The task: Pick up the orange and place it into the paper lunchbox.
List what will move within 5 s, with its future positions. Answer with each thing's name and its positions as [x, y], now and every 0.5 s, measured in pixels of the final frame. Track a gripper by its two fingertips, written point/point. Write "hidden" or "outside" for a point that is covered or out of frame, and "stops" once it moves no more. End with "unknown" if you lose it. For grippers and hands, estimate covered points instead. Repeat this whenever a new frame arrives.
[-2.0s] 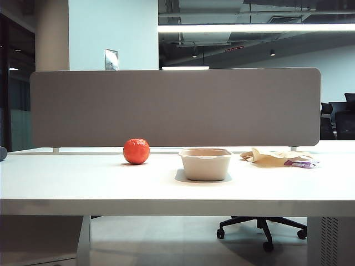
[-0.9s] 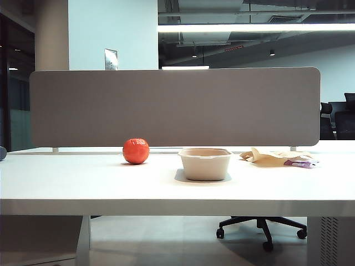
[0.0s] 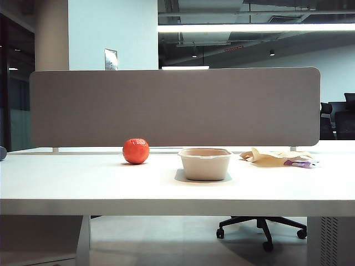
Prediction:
robot's left gripper: outside [47, 4]/[57, 1] [53, 27]/[87, 18] [87, 61]/[115, 54] [112, 82]/[137, 77] [121, 111]/[146, 107] [123, 130]/[148, 127] [124, 143]/[149, 140] [124, 151]/[149, 148] [123, 150]/[148, 147] [127, 149]/[147, 147]

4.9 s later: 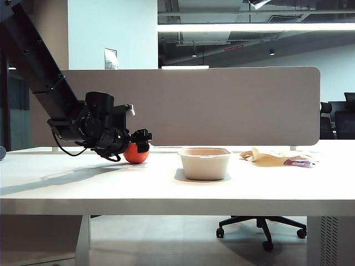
red-orange fruit: [136, 151] [142, 136] [154, 111] [173, 90] [191, 111] [200, 133] [197, 143] [205, 152] [207, 155] [208, 157] [210, 158]
robot's left gripper: [126, 149]/[147, 147] [129, 149]/[149, 146] [139, 111]/[158, 107] [168, 85]/[181, 75] [200, 96]/[216, 88] [194, 132]/[212, 129] [189, 140]/[210, 139] [189, 139]/[211, 138] [184, 109]/[188, 108] [165, 84]/[165, 83] [127, 34]/[127, 34]
robot's right gripper: outside outside outside [266, 6]/[266, 6] outside outside outside outside outside outside outside

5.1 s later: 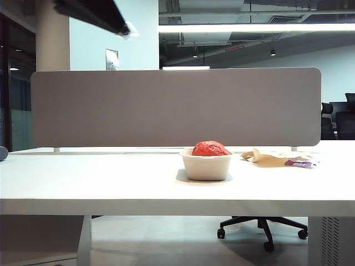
robot's left gripper: [122, 35]/[122, 35] [89, 80]/[89, 79] [71, 68]/[71, 68] outside outside outside outside stops

